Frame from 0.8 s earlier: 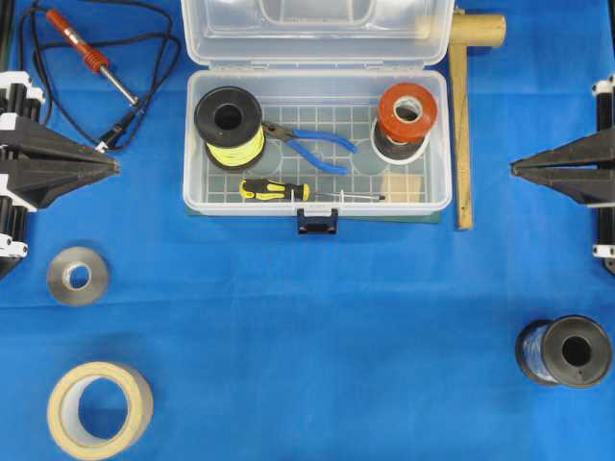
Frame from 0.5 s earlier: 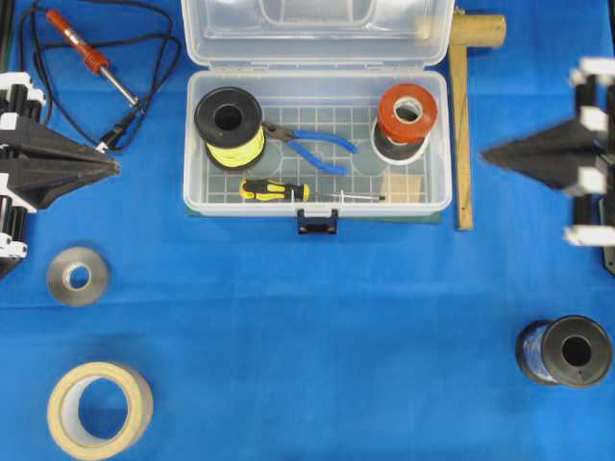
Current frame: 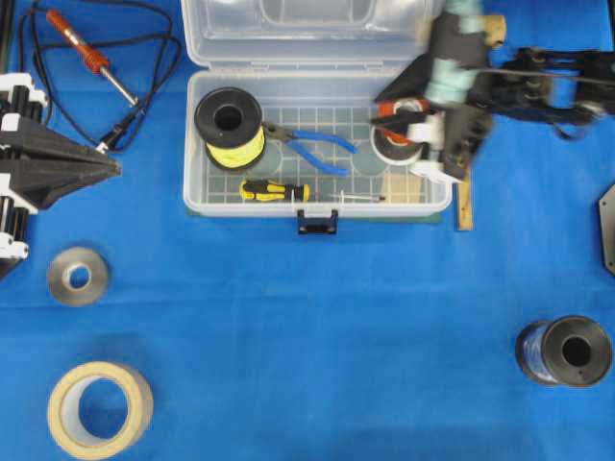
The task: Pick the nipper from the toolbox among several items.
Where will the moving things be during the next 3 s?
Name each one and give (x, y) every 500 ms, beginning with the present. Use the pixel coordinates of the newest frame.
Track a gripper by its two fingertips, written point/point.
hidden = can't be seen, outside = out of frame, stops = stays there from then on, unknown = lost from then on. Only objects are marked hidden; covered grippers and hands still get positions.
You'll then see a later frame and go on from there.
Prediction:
blue-handled nipper: (308, 146) (308, 146) (306, 142) (306, 134) (315, 136) (325, 168) (316, 302)
right gripper: (375, 99)/(372, 122) (329, 109)/(326, 133) (305, 115)/(304, 133) (306, 114)/(306, 126) (322, 116)/(322, 126) (339, 147)/(340, 156) (334, 283)/(336, 293)

